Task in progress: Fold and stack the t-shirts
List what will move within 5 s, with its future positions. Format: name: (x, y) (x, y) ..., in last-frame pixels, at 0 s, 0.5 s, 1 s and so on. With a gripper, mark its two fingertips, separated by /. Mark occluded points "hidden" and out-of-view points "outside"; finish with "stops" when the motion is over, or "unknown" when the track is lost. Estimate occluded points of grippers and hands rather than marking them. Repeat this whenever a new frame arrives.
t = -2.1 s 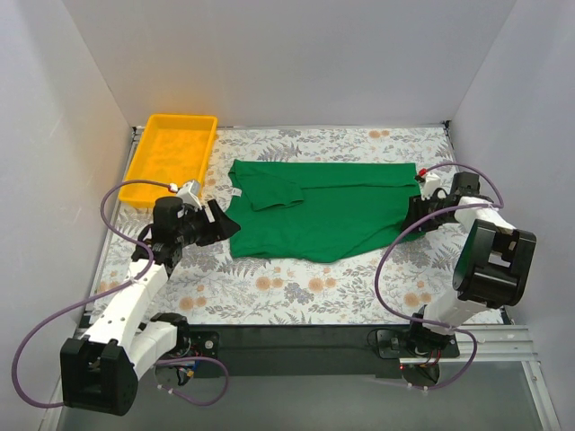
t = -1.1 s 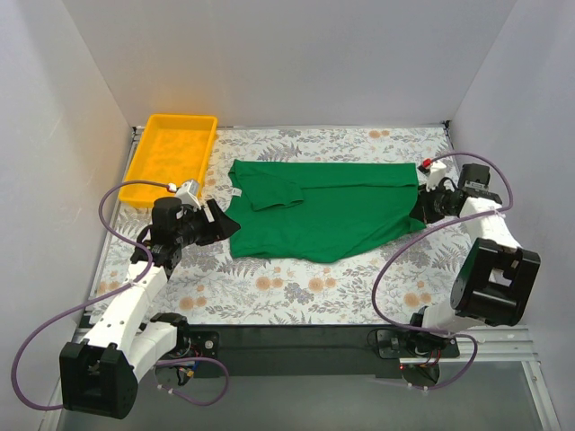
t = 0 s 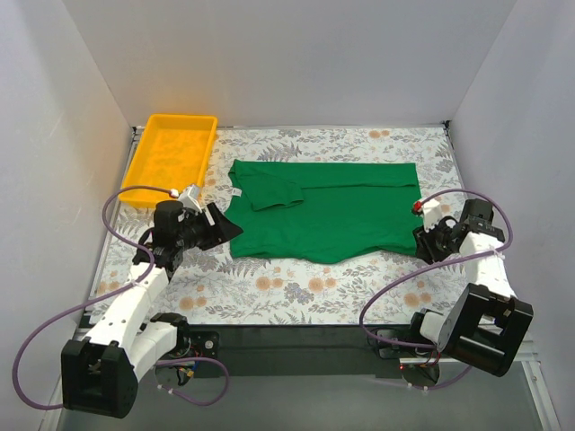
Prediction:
robot's left gripper: (227, 235)/(241, 229) (211, 223)/(230, 218) (205, 231)/(227, 221) (221, 258)/(237, 242) (226, 266)/(241, 248) (228, 264)/(243, 248) (233, 270)/(247, 255) (234, 274)/(249, 259) stops
robot's right gripper: (416, 255)/(424, 249) (344, 275)/(343, 260) (314, 269)/(311, 253) (351, 244)/(355, 228) (358, 237)/(365, 222) stops

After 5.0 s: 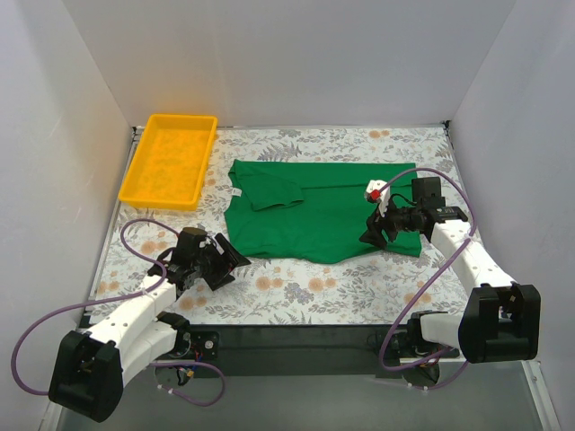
robot's left gripper: (234, 277)/(249, 261) (234, 278)/(249, 262) (234, 280)/(249, 264) (238, 266)/(250, 253) (243, 251)/(245, 249) (247, 235)/(249, 234) (249, 228)/(251, 226) (252, 220)/(253, 218) (258, 205)/(260, 203) (258, 198)/(269, 188) (235, 238)/(249, 229)

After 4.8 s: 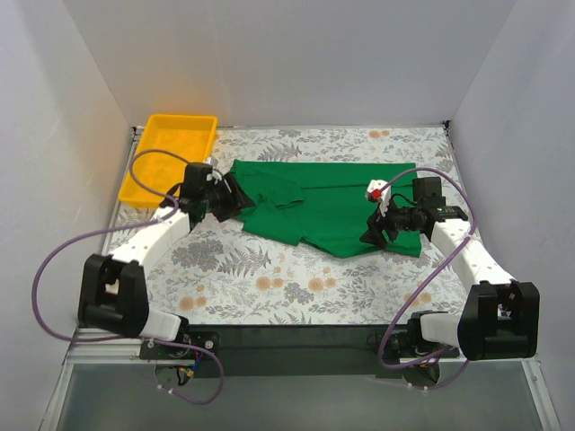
robot's left gripper: (241, 212)/(254, 204) (235, 241)/(249, 233) (245, 228)/(249, 225) (252, 218)/(253, 217) (260, 205)/(261, 204) (272, 195)/(275, 192) (269, 190)/(279, 183) (256, 216)/(267, 209) (264, 218)/(274, 211) (255, 215)/(268, 208) (222, 217)/(246, 210)
robot's right gripper: (360, 238)/(367, 223) (360, 239)/(367, 223) (360, 239)/(367, 223) (360, 239)/(367, 223) (360, 239)/(367, 224) (360, 239)/(367, 224) (360, 239)/(366, 224) (360, 240)/(366, 225) (360, 240)/(366, 225) (353, 244)/(359, 229) (313, 250)/(314, 233)

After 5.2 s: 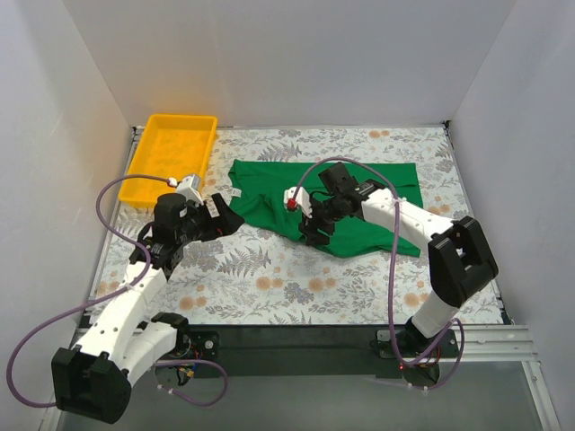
robot's left gripper: (219, 224)/(243, 218) (218, 228)/(242, 223) (218, 228)/(242, 223) (218, 227)/(242, 222) (218, 228)/(242, 223) (226, 230)/(248, 225) (251, 232)/(264, 223) (257, 226)/(268, 218) (251, 234)/(263, 227) (251, 239)/(264, 232) (239, 213)/(256, 210)
robot's right gripper: (306, 243)/(307, 226) (298, 232)/(301, 215) (293, 226)/(297, 210) (285, 218)/(292, 205) (280, 220)/(286, 213) (287, 215)/(287, 215) (295, 217)/(295, 217) (299, 232)/(299, 232) (309, 241)/(312, 233) (341, 218)/(349, 205) (393, 219)/(406, 209)

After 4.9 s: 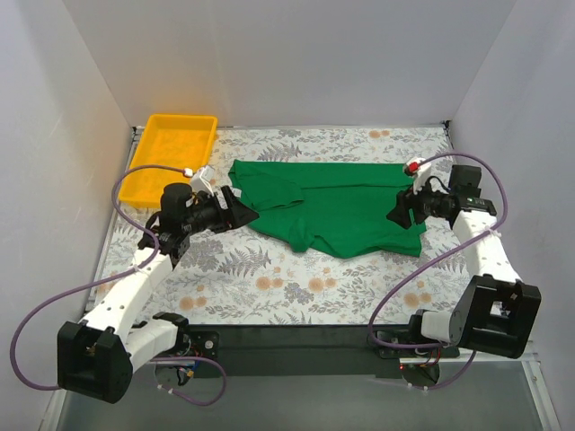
robot's left gripper: (242, 218)/(258, 214) (224, 214)/(248, 213) (216, 218)/(242, 217) stops
robot's right gripper: (386, 215)/(399, 204) (405, 229)/(420, 220) (413, 230)/(429, 223) (415, 232)/(431, 225) (416, 239)/(429, 237) (414, 245)/(420, 245) (414, 236)/(414, 236) (380, 250)/(385, 245) (386, 243)/(393, 237) (378, 248)/(386, 241) (381, 240)/(381, 240)

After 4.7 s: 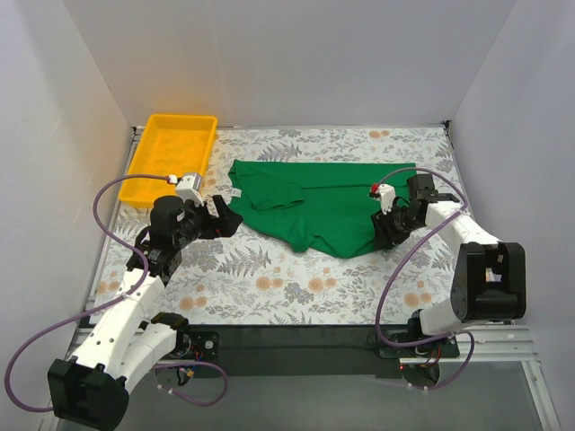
robot's left gripper: (216, 217)/(242, 217) (217, 218)/(242, 217) (242, 229)/(259, 227) (274, 225)/(287, 219) (285, 229)/(299, 223) (292, 231)/(300, 229) (296, 230)/(298, 230) (289, 227)/(297, 226) (286, 222)/(299, 220) (296, 232)/(298, 231) (285, 253)/(287, 252)
robot's right gripper: (375, 247)/(382, 241) (382, 238)/(382, 238) (398, 233)/(398, 233) stops

